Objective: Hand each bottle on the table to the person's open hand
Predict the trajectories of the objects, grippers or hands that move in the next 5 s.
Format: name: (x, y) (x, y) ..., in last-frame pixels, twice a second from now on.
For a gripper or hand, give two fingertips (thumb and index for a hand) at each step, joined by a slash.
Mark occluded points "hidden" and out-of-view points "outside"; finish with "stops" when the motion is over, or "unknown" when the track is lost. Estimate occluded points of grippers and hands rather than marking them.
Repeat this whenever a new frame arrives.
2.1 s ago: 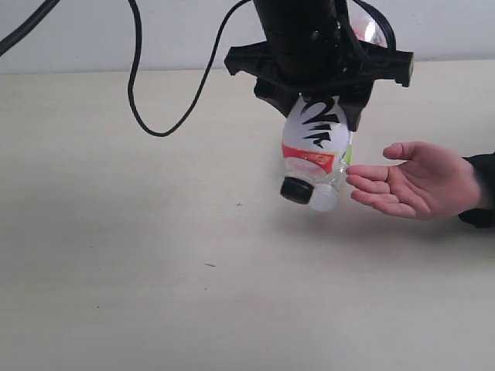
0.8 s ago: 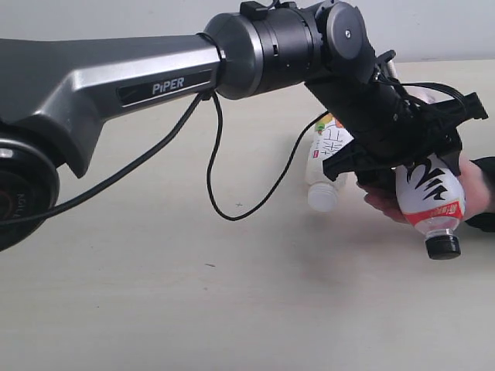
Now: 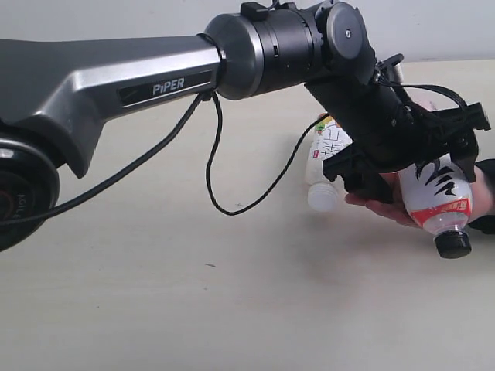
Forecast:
person's hand: (391, 162)/(350, 183) (388, 160)/(344, 180) (385, 158)/(342, 176) outside outside outside outside outside outside outside (366, 129)/(332, 139)
robot's left gripper: (396, 198)/(474, 177) (384, 196)/(466, 178) (374, 165)/(456, 151) (340, 78)/(348, 77) (249, 29)/(249, 29) (122, 73)/(123, 74) (125, 91)/(126, 92) stops

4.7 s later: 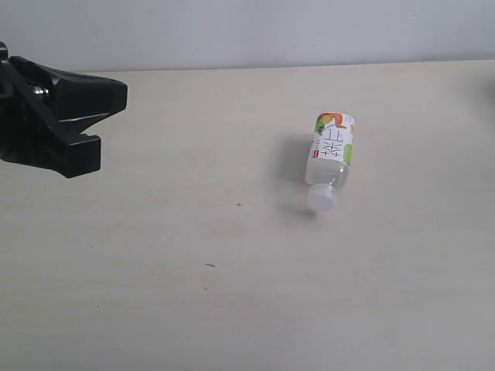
clear bottle with white cap: (329, 158) (329, 158) (329, 158) (329, 158) (329, 158) (329, 158) (329, 158) (328, 157) (318, 149) (308, 140) (298, 101)
person's hand: outside (366, 129)/(332, 139) (362, 121)/(324, 130) (357, 123)/(317, 132) (360, 127)/(320, 137) (360, 131)/(321, 142) (358, 136)/(320, 146) (359, 138)/(321, 148) (360, 142)/(322, 154) (360, 146)/(323, 159) (360, 148)/(323, 162)
robot's right gripper: outside outside outside (471, 109)/(471, 110) (389, 60)/(390, 60) (283, 84)/(284, 84) (239, 104)/(278, 106) (244, 148)/(294, 149) (241, 167)/(288, 169) (228, 160)/(267, 166) (195, 116)/(236, 127)

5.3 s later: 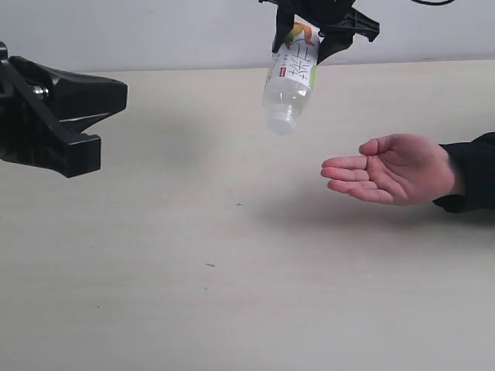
clear bottle with white cap: (292, 74) (320, 28) (385, 90) (399, 153) (399, 164) (397, 163) (412, 157) (438, 149) (464, 141) hidden hidden
person's hand: (360, 149)/(323, 164) (359, 147)/(321, 162) (359, 145)/(321, 160) (361, 147)/(324, 162) (364, 147)/(327, 162) (368, 147)/(332, 161) (385, 138)/(350, 152) (411, 123)/(379, 137) (437, 108)/(408, 123) outside outside
robot's right gripper: (185, 87)/(227, 97) (195, 25)/(242, 29) (265, 91)/(312, 83) (291, 165)/(336, 152) (290, 172)/(333, 158) (283, 170)/(334, 154) (277, 165)/(331, 147) (298, 68)/(333, 58) outside outside outside

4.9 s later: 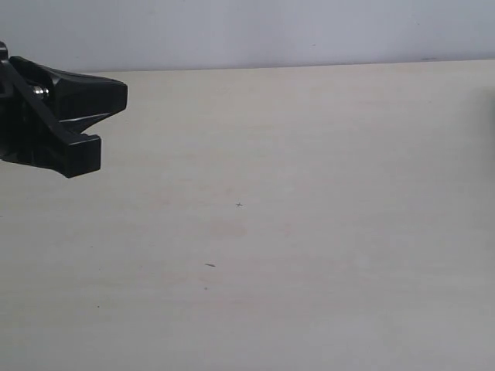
robot's left gripper: (126, 94)/(127, 94) (126, 94)/(127, 94) (126, 94)/(127, 94) (126, 94)/(127, 94) (126, 94)/(127, 94) (126, 94)/(127, 94) (35, 28)/(36, 28) outside outside outside outside

